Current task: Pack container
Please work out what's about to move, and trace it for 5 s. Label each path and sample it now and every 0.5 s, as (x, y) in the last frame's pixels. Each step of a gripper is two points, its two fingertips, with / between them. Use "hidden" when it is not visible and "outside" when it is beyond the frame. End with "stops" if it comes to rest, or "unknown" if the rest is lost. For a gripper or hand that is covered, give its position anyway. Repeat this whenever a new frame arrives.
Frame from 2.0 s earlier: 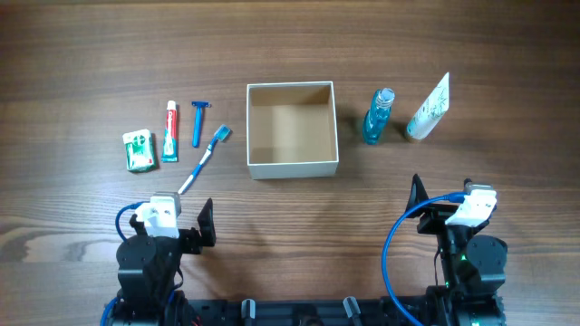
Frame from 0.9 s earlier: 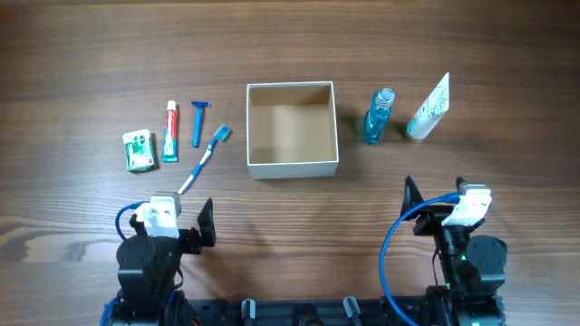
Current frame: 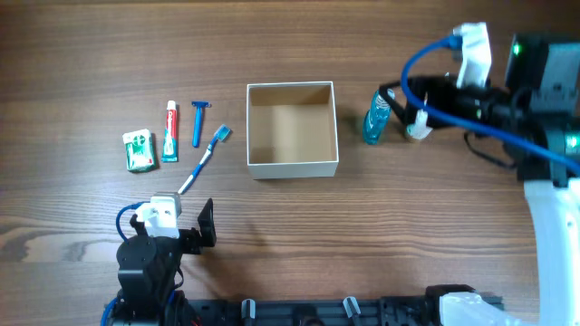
blue mouthwash bottle: (378, 116) (378, 116) (378, 116) (378, 116) (375, 106) (343, 101) (319, 108) stops
robot's right gripper: (382, 84)/(424, 81) (361, 83)/(406, 90) (361, 102)/(398, 110) (374, 109)/(388, 112) (386, 92)/(403, 96) (321, 103)/(339, 102) (310, 112)/(325, 111) (311, 99)/(336, 100) (326, 90)/(365, 90) (436, 67)/(476, 79) (434, 98)/(436, 99)

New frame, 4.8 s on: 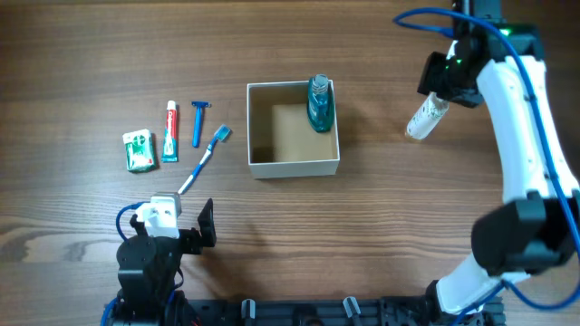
white lotion tube: (430, 110) (433, 108) (402, 123) (332, 121) (324, 127) (317, 132) stops
robot's left gripper: (164, 199)/(210, 201) (164, 199)/(210, 201) (164, 199)/(210, 201) (164, 199)/(210, 201) (164, 199)/(210, 201) (164, 199)/(210, 201) (165, 199)/(210, 201) (174, 182)/(218, 189) (120, 143)/(174, 129) (96, 143)/(143, 125) (116, 153)/(156, 142)
robot's right gripper: (427, 90)/(450, 96) (437, 101)/(439, 102) (413, 121)/(415, 121) (339, 111)/(341, 111) (316, 122)/(336, 120) (320, 108)/(372, 103) (449, 97)/(507, 119) (459, 85)/(510, 114) (453, 88)/(502, 116) stops

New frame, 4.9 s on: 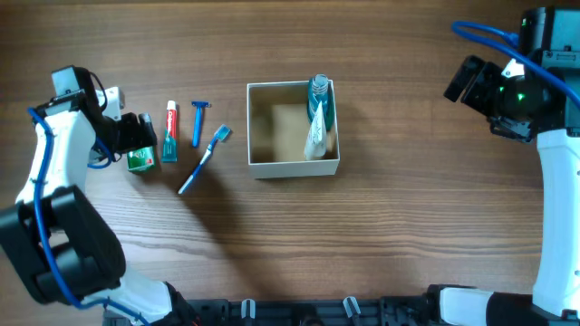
green soap pack: (139, 150) (137, 151) (135, 155) (160, 134) (230, 103) (280, 121) (283, 133) stops
robot's left gripper: (116, 151)/(156, 140) (116, 160)/(152, 152) (124, 161)/(148, 155) (138, 143)/(153, 138) (243, 99)/(259, 100) (277, 130)/(293, 130) (256, 113)/(298, 110) (161, 101)/(210, 90) (157, 143)/(189, 138) (164, 133)/(184, 131) (172, 143)/(174, 143)

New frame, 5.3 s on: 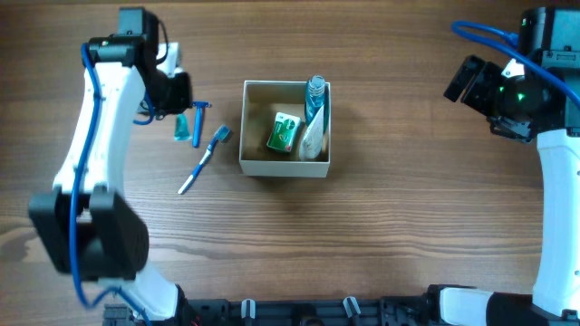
red and green toothpaste tube: (180, 105) (265, 104) (263, 130) stops
blue razor: (198, 123) hidden hidden (198, 123) (198, 123) (196, 123) (194, 122) (206, 124) (233, 131) (251, 138) (251, 139)
robot's left gripper: (183, 108)/(184, 108) (274, 108)/(275, 108) (253, 114)/(279, 115) (164, 101)/(204, 97) (171, 120)/(201, 119) (182, 126)/(202, 125) (195, 134)/(196, 134) (219, 97)/(220, 97) (260, 126)/(270, 126) (221, 118)/(253, 121) (177, 128)/(206, 132)

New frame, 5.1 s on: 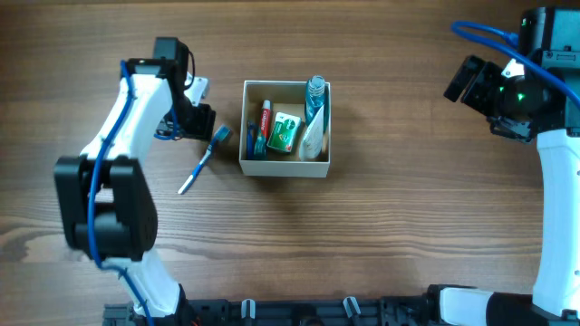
blue and white toothbrush: (205, 158) (205, 158) (202, 159) (205, 135) (249, 111) (271, 116) (270, 128) stops
robot's left gripper: (184, 133)/(210, 138) (196, 146)/(214, 149) (209, 149)/(210, 149) (199, 141)/(199, 141) (268, 84)/(268, 84) (267, 113)/(283, 117) (210, 93)/(262, 97) (114, 109)/(176, 97) stops
robot's right gripper: (453, 86)/(502, 114) (453, 86)/(502, 114) (453, 86)/(502, 114) (453, 86)/(502, 114) (453, 86)/(502, 114) (453, 86)/(502, 114) (453, 86)/(502, 114) (453, 86)/(502, 114) (453, 86)/(502, 114) (468, 64)/(530, 74) (424, 166)/(477, 162)

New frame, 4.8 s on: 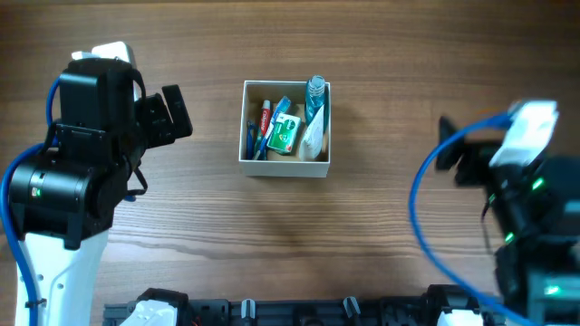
robot's left gripper: (113, 110)/(175, 98) (113, 109)/(175, 97) (112, 109)/(174, 97) (112, 109)/(174, 97) (108, 111)/(171, 98) (74, 154)/(134, 133) (125, 206)/(174, 192) (148, 207)/(193, 199) (157, 205)/(202, 200) stops
robot's right gripper: (442, 122)/(502, 120) (411, 185)/(461, 180) (403, 192)/(450, 186) (399, 197)/(444, 192) stops

